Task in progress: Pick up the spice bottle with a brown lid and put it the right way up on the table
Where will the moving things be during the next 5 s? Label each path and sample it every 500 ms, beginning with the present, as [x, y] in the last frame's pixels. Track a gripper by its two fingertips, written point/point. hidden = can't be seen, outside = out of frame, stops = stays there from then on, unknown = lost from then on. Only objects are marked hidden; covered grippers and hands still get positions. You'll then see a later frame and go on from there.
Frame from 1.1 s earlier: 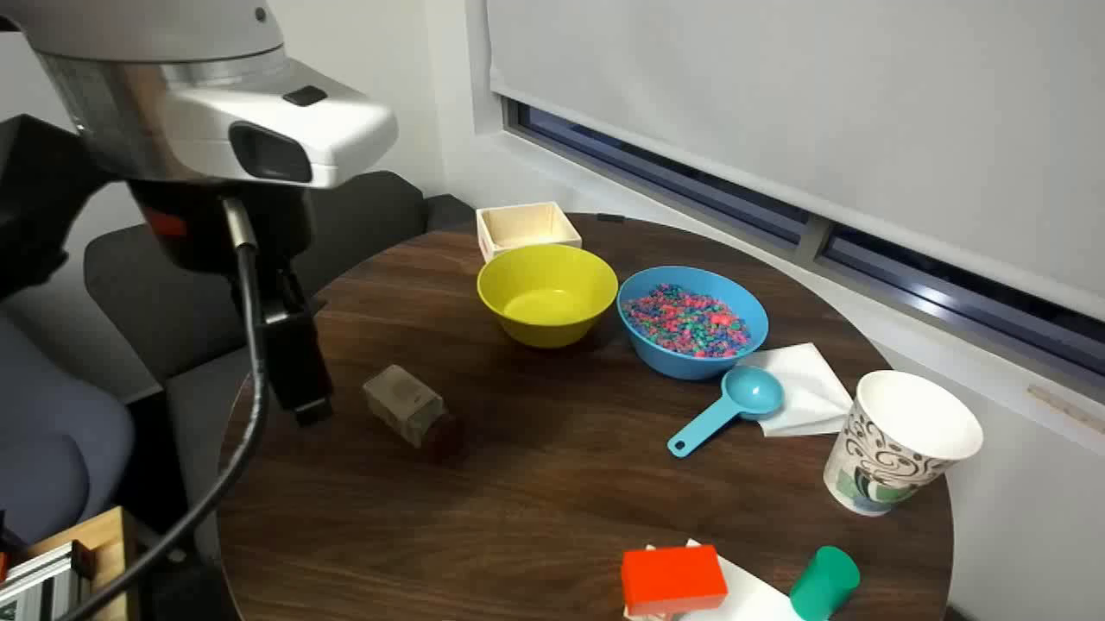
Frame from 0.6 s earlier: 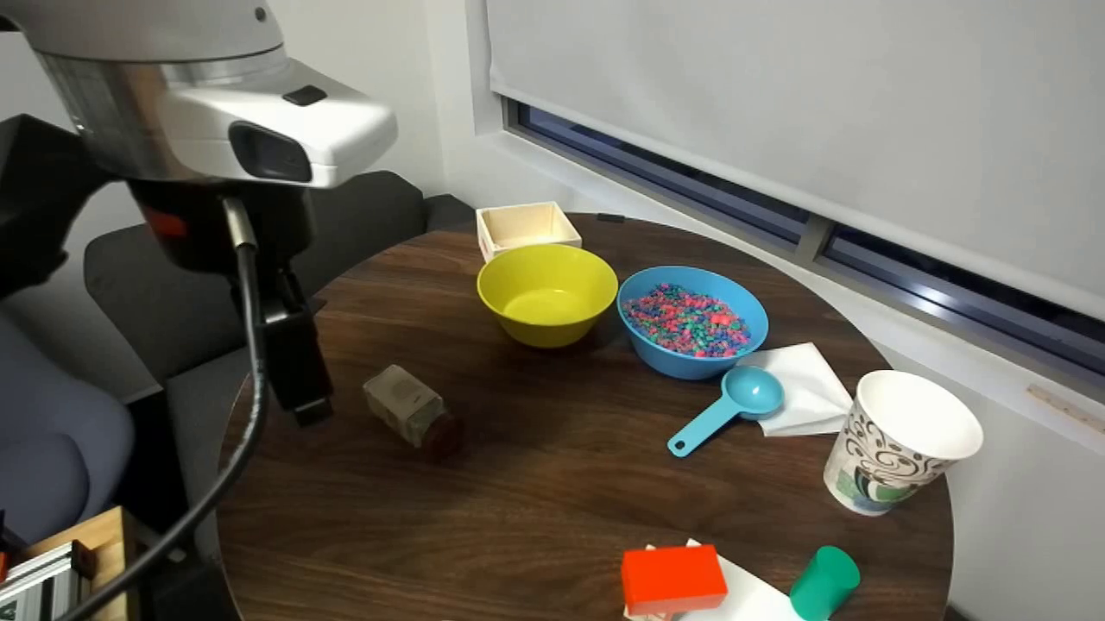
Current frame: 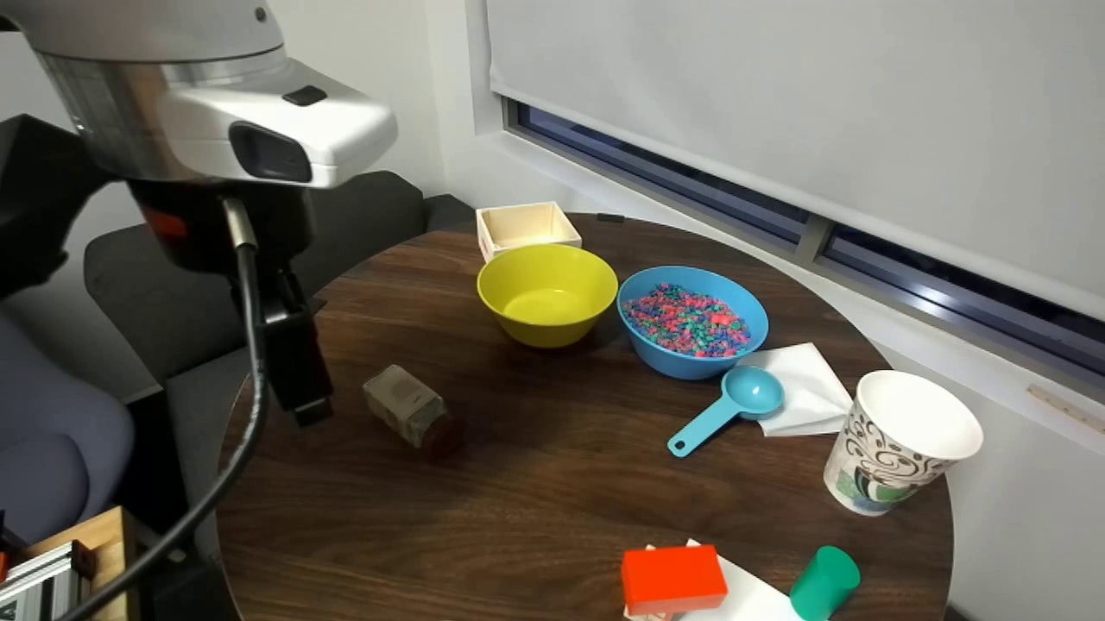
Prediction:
spice bottle with brown lid: [413, 411] [413, 411] [413, 411] [413, 411] hidden hidden hidden hidden hidden hidden [431, 435]
gripper: [318, 419]/[288, 344] [319, 450]/[317, 362] [331, 484]/[371, 389] [355, 483]/[421, 395] [382, 473]/[454, 397] [397, 469]/[468, 395] [418, 463]/[483, 392] [405, 464]/[469, 395] [412, 450]/[449, 409] [416, 464]/[447, 425] [447, 459]/[473, 420]

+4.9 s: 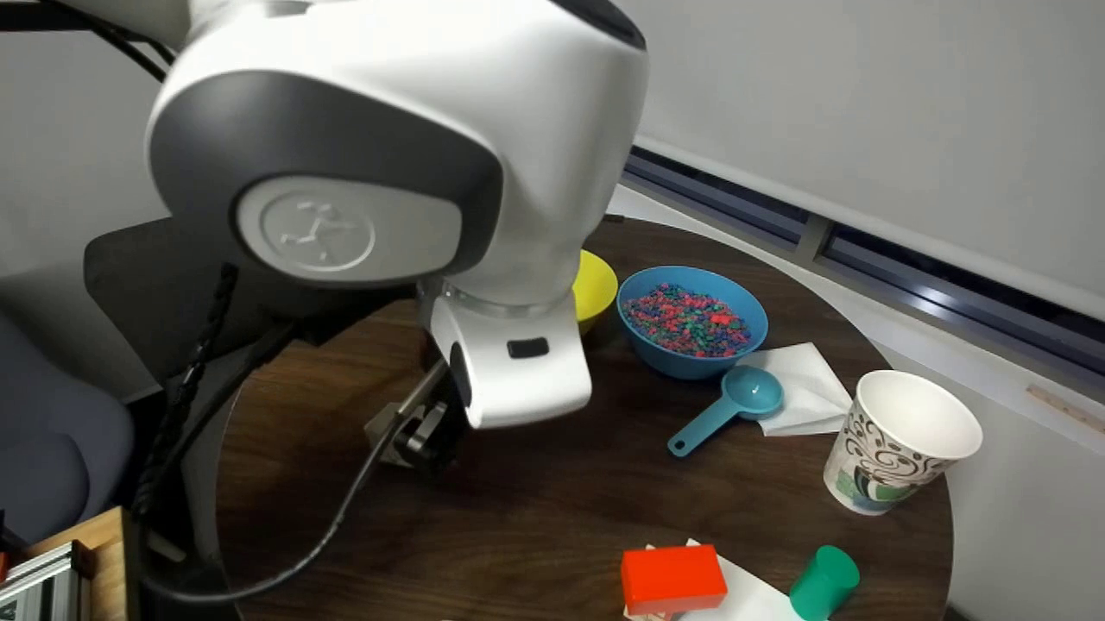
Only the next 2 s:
spice bottle with brown lid: [416, 435] [472, 436] [499, 437] stops
gripper: [436, 466]/[464, 426] [475, 440]/[501, 405] [487, 424]/[514, 392] [486, 412]/[515, 381] [479, 399]/[536, 339]

